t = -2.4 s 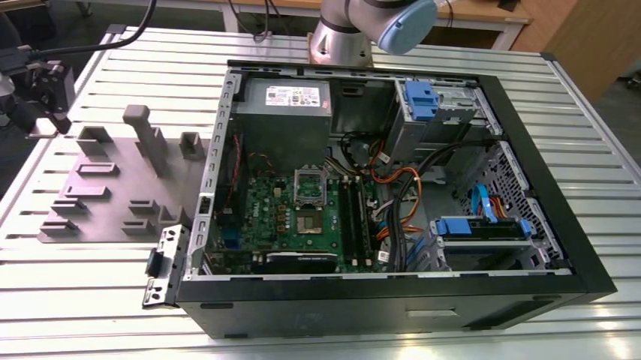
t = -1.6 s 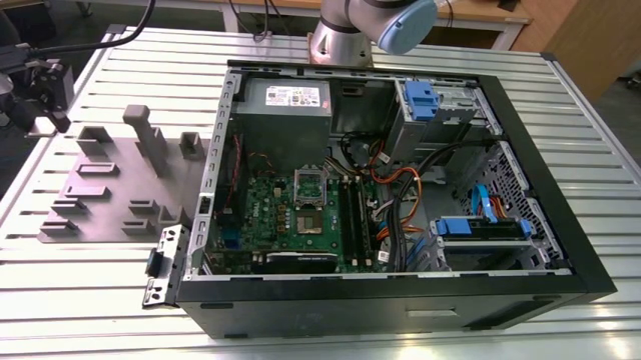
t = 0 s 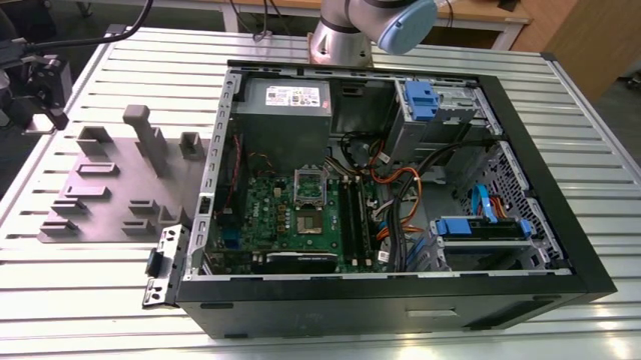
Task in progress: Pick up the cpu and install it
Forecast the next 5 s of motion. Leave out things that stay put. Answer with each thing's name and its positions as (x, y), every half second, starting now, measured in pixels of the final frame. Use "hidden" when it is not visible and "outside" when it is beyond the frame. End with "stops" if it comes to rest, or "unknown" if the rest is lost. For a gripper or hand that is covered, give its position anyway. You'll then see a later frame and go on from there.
thin square CPU chip: (39, 132) (38, 131) (38, 130) (37, 130) (36, 129) (36, 129) (35, 128) (35, 128) (34, 126) (32, 124) (30, 122)

